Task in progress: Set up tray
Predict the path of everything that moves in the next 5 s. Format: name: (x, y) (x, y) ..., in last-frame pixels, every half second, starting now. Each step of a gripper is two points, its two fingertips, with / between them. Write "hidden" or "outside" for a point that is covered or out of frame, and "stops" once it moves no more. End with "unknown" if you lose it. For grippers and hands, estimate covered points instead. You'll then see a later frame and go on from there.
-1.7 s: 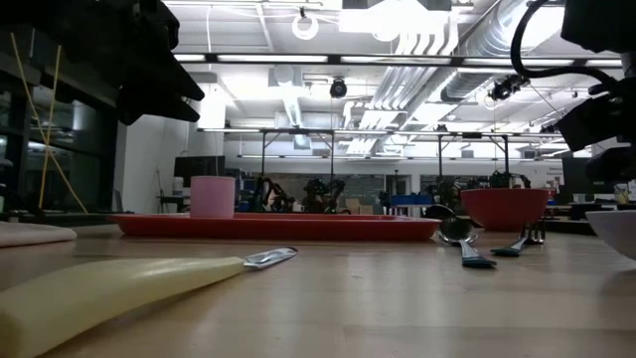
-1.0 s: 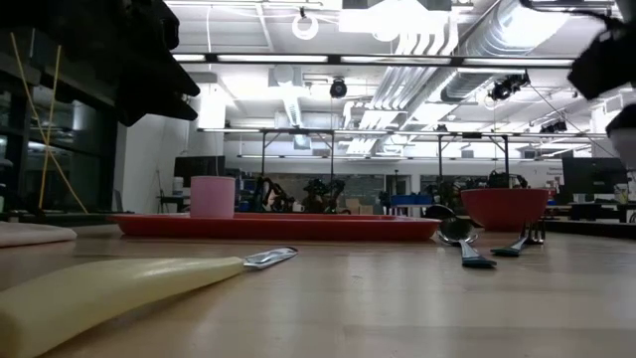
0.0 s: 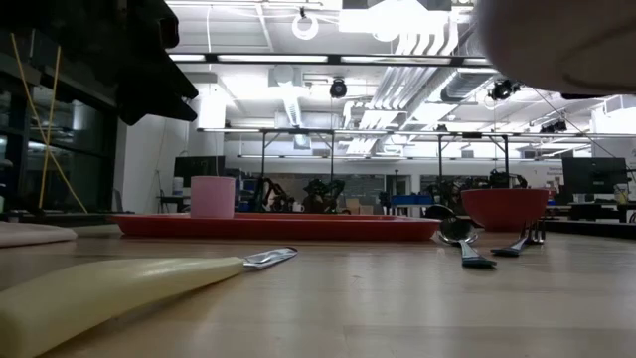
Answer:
lavender plate: (581, 38) (492, 55) (402, 73) (338, 90) (314, 103) (295, 111) (274, 129) (281, 158) (280, 187) (273, 200) (275, 203)
robot's left gripper: (196, 118)/(196, 94) (185, 138)/(189, 125) (184, 140)/(188, 127) (179, 144)/(183, 133) (172, 151)/(174, 142) stops
robot's right gripper: outside (532, 92)/(532, 92) (448, 110)/(448, 110) (400, 136)/(400, 136) (376, 128)/(376, 128) (353, 135)/(353, 135) (335, 152)/(335, 152) (348, 163)/(348, 163) (344, 194)/(344, 194) (340, 204)/(340, 204) (338, 205)/(338, 205)

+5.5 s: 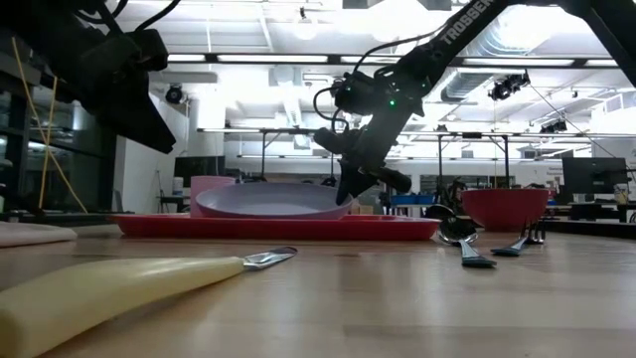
lavender plate: (274, 202) (274, 201) (271, 213) (271, 213) (271, 213) (270, 213) stops
robot's right gripper: (336, 203)/(336, 203) (335, 202)/(335, 202) (335, 220)/(335, 220) (333, 218)/(333, 218) (332, 217)/(332, 217) (328, 214)/(331, 216) (326, 213)/(332, 217) (323, 211)/(329, 214) (322, 207)/(328, 210) (331, 175)/(337, 178) (373, 133)/(378, 135)

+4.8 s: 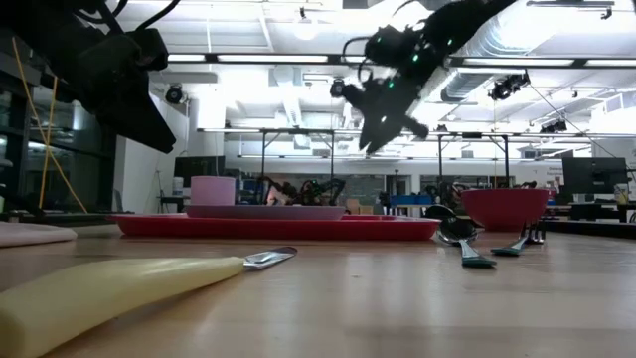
red bowl: (505, 209) (505, 209) (505, 209) (505, 209) (505, 209) (507, 209) (507, 209) (505, 209) (503, 206) (497, 199) (492, 191)
robot's right gripper: (357, 150)/(363, 152) (399, 124)/(404, 126) (445, 137)/(450, 139) (463, 152)/(468, 152) (464, 184)/(468, 183) (470, 193)/(474, 192) (466, 194)/(470, 192) (466, 194)/(471, 192) (465, 200)/(470, 199) (481, 212)/(481, 212) (473, 200)/(473, 200)

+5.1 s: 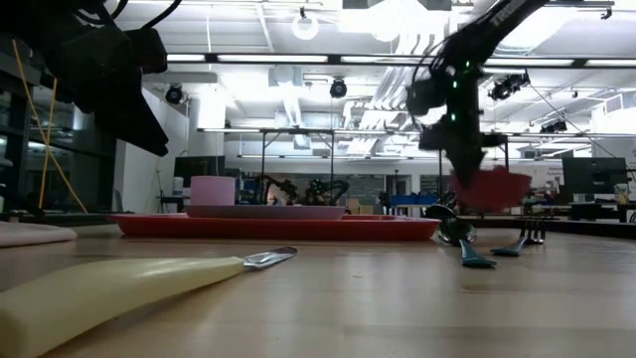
red bowl: (491, 190) (436, 129) (401, 88) (363, 71) (315, 68) (289, 76) (280, 106) (282, 139) (280, 158) (278, 169) (273, 177)
robot's left gripper: (167, 154)/(166, 142) (169, 152)/(169, 139) (183, 137)/(184, 121) (199, 123)/(205, 108) (207, 111)/(216, 94) (203, 90)/(211, 69) (191, 85)/(198, 65) (178, 95)/(183, 78) (168, 87)/(170, 71) (165, 112)/(167, 97) (164, 114)/(165, 98)
robot's right gripper: (466, 190)/(466, 190) (409, 119)/(409, 119) (385, 81)/(385, 81) (351, 50)/(351, 50) (305, 52)/(305, 52) (275, 53)/(275, 53) (269, 92)/(269, 92) (270, 133)/(270, 133) (272, 152)/(272, 152) (272, 172)/(272, 172) (265, 174)/(265, 174)

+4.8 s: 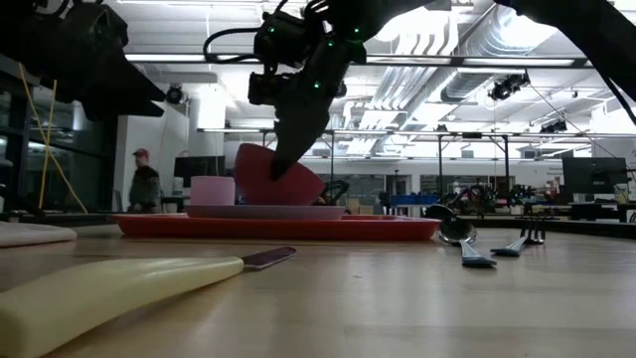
red bowl: (277, 178) (269, 177) (268, 178) (263, 182) (257, 192) stops
robot's left gripper: (164, 114)/(165, 98) (163, 114)/(163, 98) (163, 114)/(163, 98) (163, 114)/(163, 98) (163, 114)/(163, 98) (163, 115)/(163, 98) (163, 115)/(163, 98) (163, 115)/(163, 98) (163, 114)/(162, 97) (162, 114)/(160, 96) (152, 116)/(152, 87)
robot's right gripper: (271, 177)/(271, 177) (261, 175)/(261, 175) (262, 177)/(262, 177) (262, 177)/(263, 177) (266, 179)/(267, 178) (275, 184)/(276, 182) (286, 187)/(287, 185) (284, 166)/(285, 165) (299, 123)/(300, 123) (366, 107)/(367, 108) (370, 93)/(373, 95)

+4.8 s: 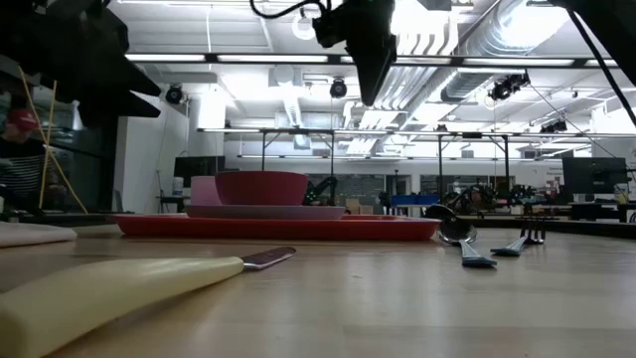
folded cloth napkin: (28, 234) (28, 234) (28, 234) (28, 234) (28, 234) (28, 234) (28, 234) (28, 234) (30, 234) (34, 234) (44, 233)
robot's left gripper: (160, 116)/(160, 93) (137, 111)/(137, 73) (141, 57)/(135, 9) (72, 81)/(67, 37) outside outside outside outside outside outside outside
robot's right gripper: (369, 104)/(371, 105) (369, 77)/(371, 80) (352, 56)/(353, 60) (403, 48)/(402, 49) (446, 32)/(449, 39) (457, 56)/(459, 65) (457, 51)/(458, 61) stops

